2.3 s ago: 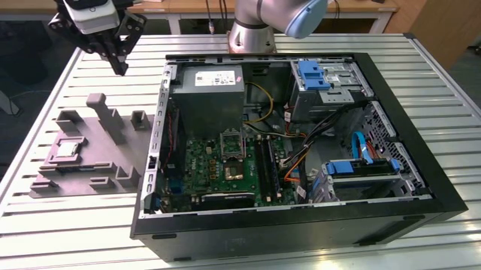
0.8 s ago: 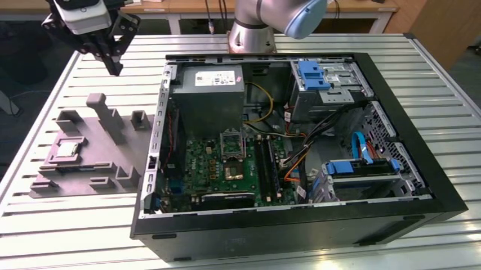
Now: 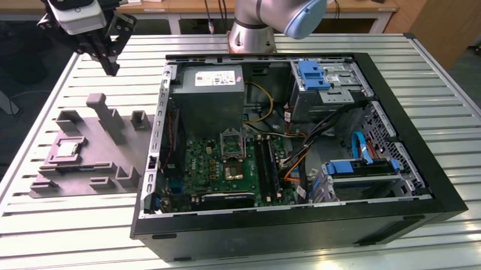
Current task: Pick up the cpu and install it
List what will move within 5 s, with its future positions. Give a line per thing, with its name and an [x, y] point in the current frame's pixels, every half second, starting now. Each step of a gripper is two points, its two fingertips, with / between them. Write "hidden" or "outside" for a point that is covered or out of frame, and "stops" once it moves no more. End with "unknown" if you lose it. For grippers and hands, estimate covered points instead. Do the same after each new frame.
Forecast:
gripper: [113, 76]/[113, 76] [110, 76]/[110, 76] [105, 77]/[105, 77] [103, 77]/[103, 77] [103, 77]/[102, 77] [102, 77]/[102, 77] [101, 77]/[100, 77] [99, 77]/[98, 77] [97, 77]/[97, 77] stops

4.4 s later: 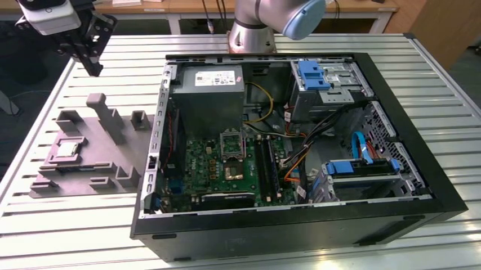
gripper: [96, 77]/[96, 77] [95, 77]/[95, 77] [95, 77]/[94, 77] [93, 77]/[93, 77] [91, 77]/[91, 77] [85, 78]/[85, 78] [77, 78]/[76, 78] [69, 79]/[68, 79] [59, 79]/[59, 79] [48, 80]/[47, 80] [36, 81]/[36, 81]

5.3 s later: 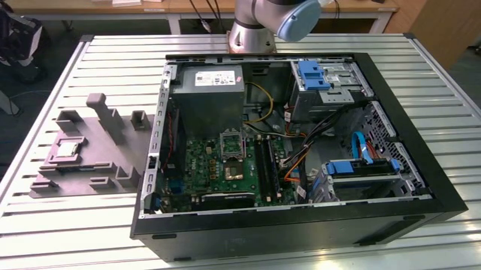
gripper: [31, 82]/[31, 82] [23, 82]/[22, 82] [15, 83]/[14, 83] [10, 83]/[10, 83] [10, 83]/[10, 83] [10, 83]/[10, 83] [12, 83]/[8, 83] [18, 83]/[2, 83] [22, 83]/outside stops

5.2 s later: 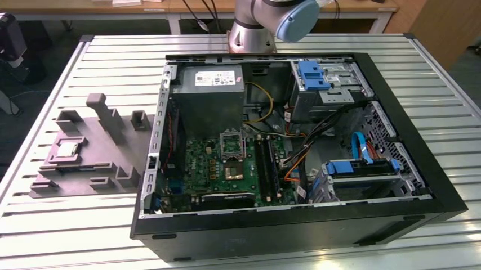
gripper: [22, 83]/outside [22, 83]/outside [24, 83]/outside [24, 85]/outside [26, 86]/outside [27, 89]/outside [28, 91]/outside [29, 91]/outside [29, 92]/outside stops

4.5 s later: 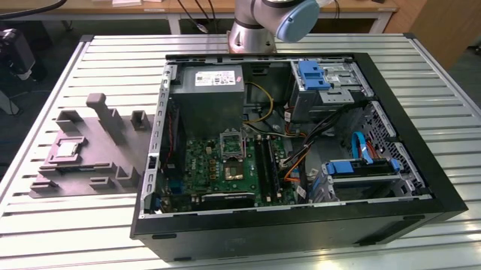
gripper: [30, 94]/outside [31, 95]/outside [31, 96]/[0, 97] [31, 98]/[0, 98] [32, 100]/[1, 101] [34, 102]/[4, 103] [36, 106]/[6, 107] [38, 109]/[8, 109] stops

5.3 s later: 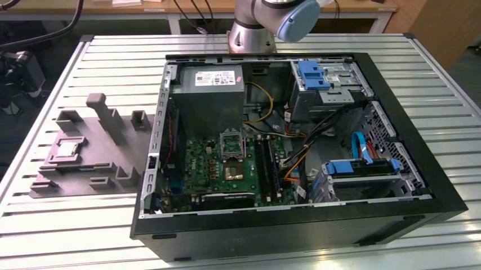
gripper: [40, 110]/[10, 111] [40, 111]/[11, 112] [41, 111]/[11, 112] [41, 112]/[12, 113] [42, 113]/[13, 114] [43, 115]/[14, 115] [45, 116]/[16, 117] [46, 117]/[17, 118] [47, 118]/[18, 119] stops

